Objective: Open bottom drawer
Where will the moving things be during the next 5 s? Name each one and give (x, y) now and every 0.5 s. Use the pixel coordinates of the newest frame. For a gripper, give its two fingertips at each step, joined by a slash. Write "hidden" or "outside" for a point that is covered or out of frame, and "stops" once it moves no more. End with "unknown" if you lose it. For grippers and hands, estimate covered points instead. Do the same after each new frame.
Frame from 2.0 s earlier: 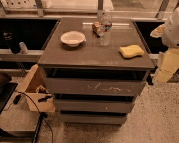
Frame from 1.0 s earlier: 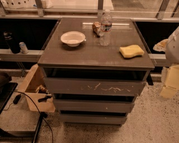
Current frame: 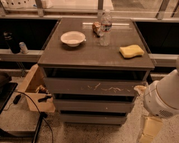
robot gripper: (135, 88)/(141, 142) (133, 91)/(140, 142) (129, 101)/(136, 142) (126, 108)/(131, 142) (123, 115)/(126, 142) (121, 118)/(123, 142) (120, 121)/(122, 142) (120, 123)/(121, 142) (117, 125)/(118, 142) (113, 126)/(115, 142) (109, 128)/(111, 142)

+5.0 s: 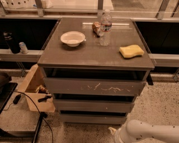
robot gripper: (109, 128)/(111, 142) (107, 128)/(109, 142) (107, 126)/(108, 142) (107, 124)/(108, 142) (106, 123)/(107, 142) (106, 121)/(107, 142) (105, 118)/(107, 142) (105, 118)/(106, 142) (105, 116)/(105, 142) (105, 115)/(106, 141) (106, 115)/(106, 140)

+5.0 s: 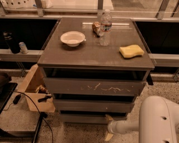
robot gripper: (106, 115)/(106, 140) (107, 114)/(106, 138) (108, 112)/(106, 136) (107, 112)/(106, 136) (108, 113)/(107, 136) (108, 114)/(106, 136) (109, 114)/(107, 137) (109, 114)/(107, 137) (109, 115)/(107, 138) (109, 115)/(107, 139) (110, 116)/(108, 140)

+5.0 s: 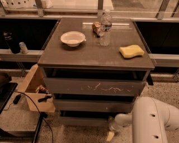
gray drawer: (93, 120) (93, 120) (93, 120) (93, 121) (93, 121) (93, 121) (93, 122) (93, 124) stops
robot gripper: (110, 116)/(108, 140) (110, 117)/(109, 142) (111, 118)/(109, 142) (110, 119)/(109, 142) (110, 119)/(109, 142) (110, 120)/(110, 142) (111, 121)/(111, 142) (113, 125)/(113, 142) (113, 126)/(114, 142) (112, 125)/(113, 142) (111, 122)/(112, 142)

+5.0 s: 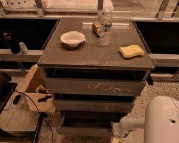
robot gripper: (111, 122)/(112, 142) (109, 123)/(109, 140) (108, 127)/(107, 132) (108, 128)/(107, 132) (108, 128)/(107, 131) (107, 126)/(107, 129) (107, 125)/(107, 127) (106, 124)/(106, 126) (105, 123)/(105, 125) (105, 123)/(105, 125) (106, 124)/(106, 127)

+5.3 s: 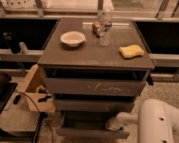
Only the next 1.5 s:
robot gripper: (106, 125)/(106, 128) (107, 127)/(107, 130) (107, 126)/(107, 131) (107, 124)/(107, 132)

